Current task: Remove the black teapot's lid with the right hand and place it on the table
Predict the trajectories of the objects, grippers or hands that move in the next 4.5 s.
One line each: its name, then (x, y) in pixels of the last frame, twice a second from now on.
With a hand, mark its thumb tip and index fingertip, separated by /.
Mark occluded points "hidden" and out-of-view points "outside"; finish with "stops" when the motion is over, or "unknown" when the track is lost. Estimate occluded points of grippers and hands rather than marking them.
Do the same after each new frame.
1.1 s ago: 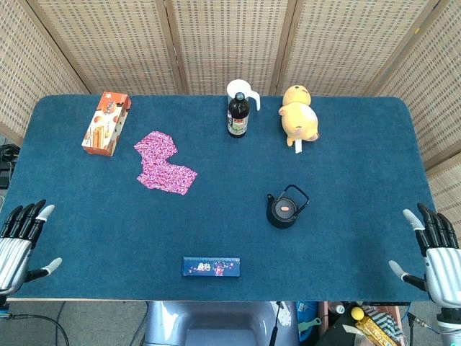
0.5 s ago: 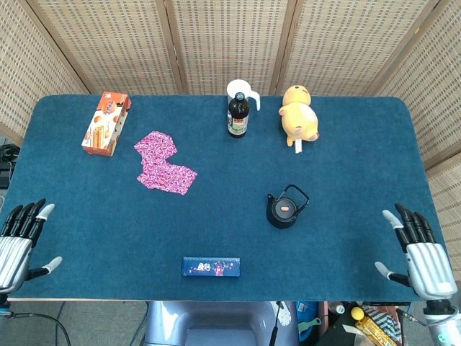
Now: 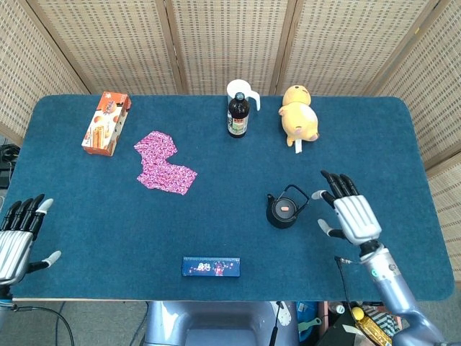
black teapot lid: (285, 209) (285, 209) (285, 209) (285, 209) (285, 209) (283, 207) (276, 206) (257, 214) (258, 220) (258, 220)
left robot hand: (60, 253)/(52, 200) (56, 251)/(47, 197) (55, 251)/(45, 197) (54, 250)/(43, 197) stops
right robot hand: (319, 221)/(313, 197) (296, 216)/(292, 202) (285, 213)/(283, 204) (283, 213)/(281, 205) (286, 212)/(284, 205) (285, 210)/(283, 204) (278, 208)/(276, 203) (258, 217)/(256, 209) (264, 230)/(258, 203) (287, 222)/(277, 177)

